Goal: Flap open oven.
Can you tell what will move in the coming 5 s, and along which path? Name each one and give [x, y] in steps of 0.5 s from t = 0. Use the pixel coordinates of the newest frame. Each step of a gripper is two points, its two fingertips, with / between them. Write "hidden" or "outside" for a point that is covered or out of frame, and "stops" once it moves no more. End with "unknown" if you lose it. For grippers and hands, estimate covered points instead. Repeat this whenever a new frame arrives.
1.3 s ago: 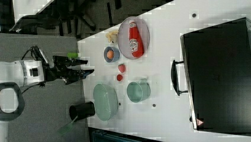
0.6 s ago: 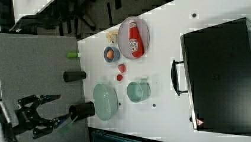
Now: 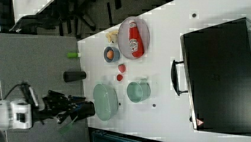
oven door with black handle: [185, 78] [185, 78] [185, 78] [185, 78] [185, 78] [185, 78] [185, 78] [183, 77] [180, 77] [178, 76] [178, 76]
black two-finger gripper: [86, 98]/[82, 106] [101, 96]/[103, 100] [125, 91]/[126, 94] [152, 85]/[150, 88] [172, 81]/[168, 84] [182, 80]/[177, 81] [187, 79]/[182, 80] [183, 79]/[179, 79] [175, 78]/[172, 78] [169, 77]/[168, 78] [167, 77]/[169, 78]

